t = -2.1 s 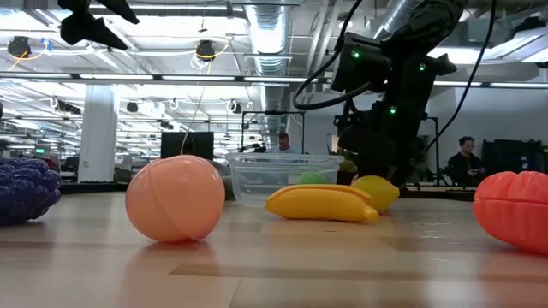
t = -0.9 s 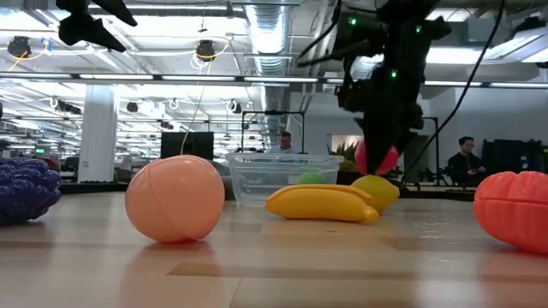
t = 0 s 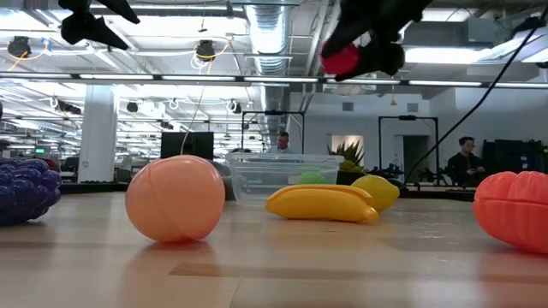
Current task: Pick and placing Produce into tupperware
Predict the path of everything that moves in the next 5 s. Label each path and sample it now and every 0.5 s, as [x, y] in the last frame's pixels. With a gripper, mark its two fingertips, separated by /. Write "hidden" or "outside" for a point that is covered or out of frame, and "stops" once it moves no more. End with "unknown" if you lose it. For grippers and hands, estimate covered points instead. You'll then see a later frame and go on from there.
round pink toy fruit: [340, 57] [297, 91] [280, 117] [274, 134] [267, 143] [263, 149] [264, 150] [256, 176] [258, 182] [261, 181] [263, 181]
robot's right gripper: [323, 56]/[336, 79] [278, 89]/[296, 109] [261, 116]/[280, 135] [256, 133]/[275, 151] [248, 149]/[266, 159] [248, 157]/[267, 166] [249, 158]/[267, 167] [248, 158]/[269, 169] [257, 137]/[277, 150] [302, 112]/[316, 126] [356, 90]/[363, 106]

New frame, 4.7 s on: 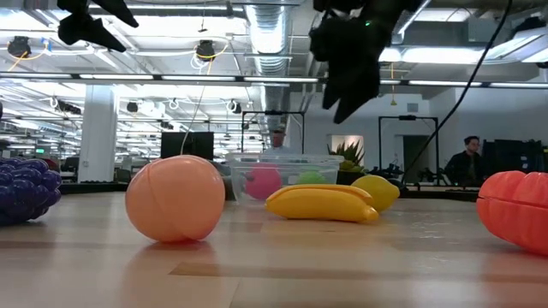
robot's left gripper: [126, 51]/[137, 29] [128, 53]/[140, 31] [135, 61]/[147, 41] [143, 69]/[154, 52] stops
robot's right gripper: [327, 106]/[338, 121] [363, 81]/[371, 95] [404, 88]/[416, 104] [409, 113]/[419, 136] [389, 146]/[402, 162] [370, 153]/[385, 168] [368, 152]/[379, 165] [368, 181]/[377, 187] [362, 181]/[370, 187] [359, 183]/[368, 190] [367, 190]/[375, 195]

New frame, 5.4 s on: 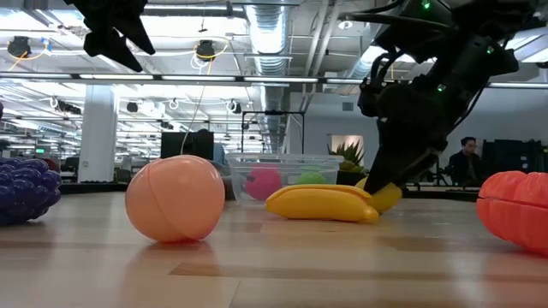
yellow toy lemon: [377, 194] [377, 194] [378, 194] [378, 194] [378, 194] [378, 194] [378, 194] [376, 192] [371, 186] [366, 180] [362, 142]
robot's right gripper: [366, 189]/[374, 195] [366, 191]/[375, 195] [368, 193]/[377, 195] [368, 192]/[376, 195] [368, 192]/[376, 194] [369, 192]/[376, 195] [369, 193]/[378, 196] [371, 193]/[379, 197] [367, 187]/[375, 192] [358, 174]/[366, 182] [354, 150]/[361, 161]

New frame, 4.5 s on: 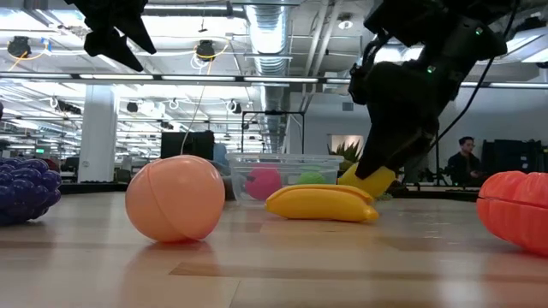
yellow toy lemon: [366, 180] [362, 142] [357, 90] [352, 42] [346, 51] [329, 80] [301, 111] [287, 138] [282, 153] [286, 160] [287, 176]
robot's right gripper: [358, 174]/[366, 182] [354, 150]/[361, 161] [350, 62]/[356, 83] [348, 23]/[352, 48] [341, 38]/[347, 58] [326, 70]/[336, 84] [290, 103]/[302, 115] [280, 133]/[293, 145] [271, 146]/[286, 155] [277, 154]/[293, 162] [277, 155]/[293, 164]

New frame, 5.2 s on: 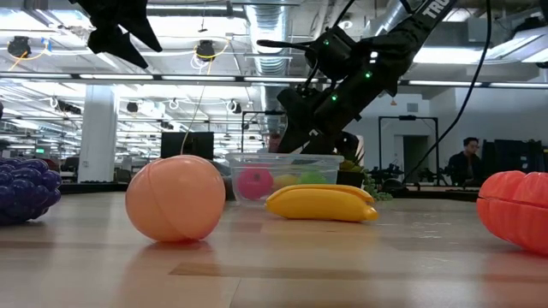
robot's left gripper: [147, 67]/[159, 52] [147, 67]/[159, 52] [151, 69]/[162, 55] [156, 74]/[167, 55] [155, 68]/[163, 42] [164, 32]/outside outside outside outside outside outside
robot's right gripper: [277, 155]/[293, 164] [284, 129]/[298, 141] [290, 111]/[303, 124] [294, 94]/[304, 110] [326, 26]/[330, 48] outside outside outside outside outside outside

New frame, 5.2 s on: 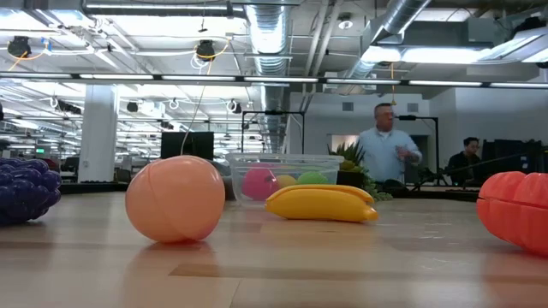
robot's left gripper: outside outside outside outside outside outside outside [113, 20]/outside [102, 28]/outside [73, 40]/outside [13, 47]/outside

